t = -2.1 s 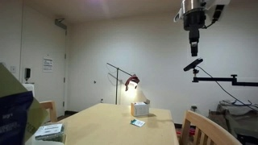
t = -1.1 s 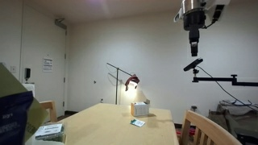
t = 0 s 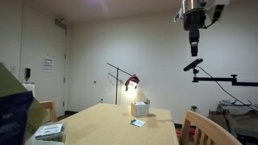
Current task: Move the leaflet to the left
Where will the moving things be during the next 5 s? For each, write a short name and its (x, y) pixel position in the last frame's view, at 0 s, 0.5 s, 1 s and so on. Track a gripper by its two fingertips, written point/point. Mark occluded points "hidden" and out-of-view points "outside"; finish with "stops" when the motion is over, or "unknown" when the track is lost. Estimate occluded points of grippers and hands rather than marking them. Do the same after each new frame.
gripper: (193, 56)/(193, 53) (186, 49)/(184, 45) (172, 47)/(169, 43) (162, 59)/(153, 59) (160, 65)/(150, 66) (160, 67)/(151, 70) (156, 77)/(152, 81) (150, 87)/(145, 91) (149, 88)/(143, 92) (146, 99)/(139, 103) (144, 108)/(140, 111)

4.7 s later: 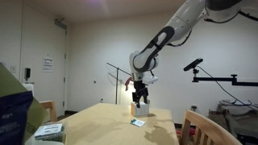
gripper: (145, 103)/(139, 107) (143, 109)/(140, 111) (141, 109)/(141, 109) (142, 113)/(142, 113) (143, 115)/(143, 115) (145, 121)/(145, 121) (145, 122)/(145, 122) (144, 123)/(144, 123) (142, 123)/(142, 124) (145, 123)/(145, 123) (148, 122)/(148, 122)

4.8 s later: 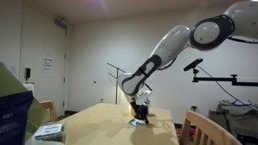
gripper: (147, 123)/(147, 123) (147, 120)/(147, 120) (145, 122)/(145, 122) (145, 122)/(145, 122) (144, 122)/(144, 122) (143, 123)/(143, 123) (142, 125)/(142, 125) (142, 124)/(142, 124) stops

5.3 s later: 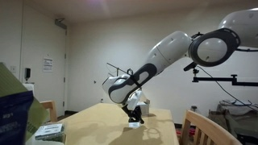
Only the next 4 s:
gripper: (143, 123)/(143, 123) (142, 125)/(142, 125) (142, 125)/(142, 125) (141, 125)/(141, 125) (141, 125)/(141, 125) (139, 126)/(139, 126) (135, 125)/(135, 125) (127, 122)/(127, 123) (106, 115)/(106, 116)

